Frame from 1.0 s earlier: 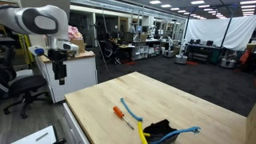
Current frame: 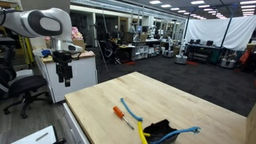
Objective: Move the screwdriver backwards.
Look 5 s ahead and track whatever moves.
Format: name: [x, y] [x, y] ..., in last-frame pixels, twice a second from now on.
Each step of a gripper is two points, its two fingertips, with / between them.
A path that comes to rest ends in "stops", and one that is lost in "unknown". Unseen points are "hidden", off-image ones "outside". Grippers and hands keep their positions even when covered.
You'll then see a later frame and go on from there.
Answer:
orange-handled screwdriver: [121, 115] [121, 115] [121, 115] [121, 115] [121, 115] [121, 115] [121, 115] [121, 115] [119, 118] [119, 114] [124, 95]
gripper: [69, 86]/[63, 82] [89, 89]/[76, 88] [103, 90]/[87, 92] [103, 90]/[87, 92] [111, 93]/[96, 96] [120, 99]/[106, 104] [123, 105]/[111, 112] [123, 108]/[111, 116] [119, 115]/[113, 118] [119, 113]/[114, 114] [125, 93]/[121, 96]

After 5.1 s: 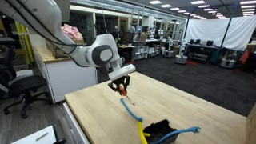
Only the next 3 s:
orange-handled screwdriver: [125, 93] [125, 94] [130, 95] [136, 100] [140, 105] stops
gripper: [126, 92]/[121, 94] [125, 93]/[121, 95] [130, 93]/[126, 95] [136, 99]/[133, 101] [140, 101]/[135, 104] [140, 100]/[131, 105] [139, 97]/[128, 101]

